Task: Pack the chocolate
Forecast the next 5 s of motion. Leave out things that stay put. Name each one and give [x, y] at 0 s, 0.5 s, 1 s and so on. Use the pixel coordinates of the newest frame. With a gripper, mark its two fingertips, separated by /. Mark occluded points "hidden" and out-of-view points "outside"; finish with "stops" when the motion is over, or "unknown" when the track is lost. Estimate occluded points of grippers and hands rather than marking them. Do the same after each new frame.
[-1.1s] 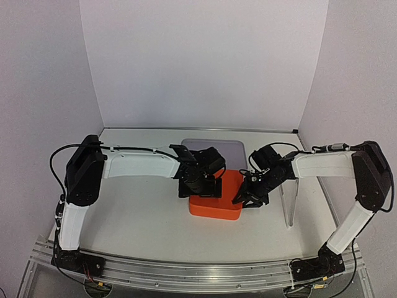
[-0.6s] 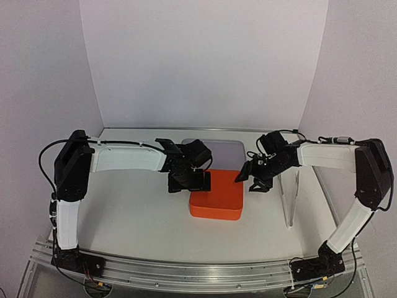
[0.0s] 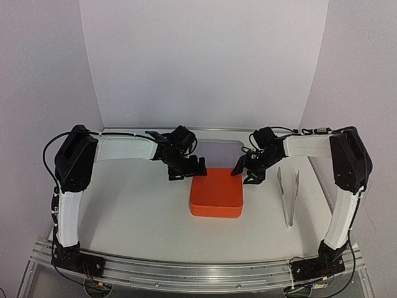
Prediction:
orange square box: [216, 192] [216, 190] [215, 187] [214, 184] [213, 186] [210, 192] [209, 198] [209, 198] [210, 194] [212, 191] [213, 189]
robot's left gripper: [184, 178]/[206, 174] [192, 181]/[211, 178] [190, 178]/[208, 174] [189, 177]/[206, 173] [188, 178]/[205, 173] [188, 181]/[205, 177] [187, 185]/[208, 181] [185, 184]/[208, 180] [192, 180]/[209, 178] [198, 173]/[212, 173] [198, 172]/[212, 174]
robot's right gripper: [233, 174]/[244, 182] [229, 173]/[239, 180] [231, 166]/[235, 169] [232, 166]/[233, 168] [232, 169]/[233, 170] [232, 177]/[235, 180] [230, 182]/[243, 188] [231, 182]/[246, 188] [226, 180]/[238, 185] [230, 176]/[240, 181] [230, 177]/[239, 182]

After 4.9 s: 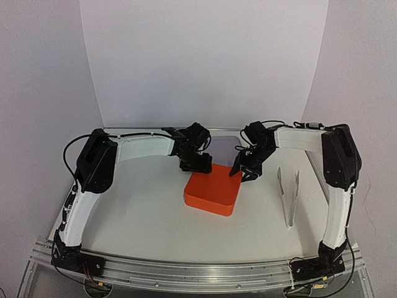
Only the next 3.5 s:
orange square box: [213, 189] [212, 189] [197, 187] [197, 187] [199, 189] [198, 189] [205, 190] [209, 193]
robot's left gripper: [198, 173]/[212, 174] [198, 172]/[211, 175] [208, 175]/[218, 179] [205, 173]/[219, 176] [208, 175]/[232, 181] [162, 172]/[183, 169] [177, 193]/[196, 188] [158, 184]/[181, 179]
robot's right gripper: [230, 177]/[239, 182] [229, 180]/[239, 185] [218, 180]/[224, 187] [219, 177]/[225, 183] [222, 183]/[232, 189] [230, 182]/[246, 190] [239, 182]/[256, 189] [252, 173]/[270, 180]

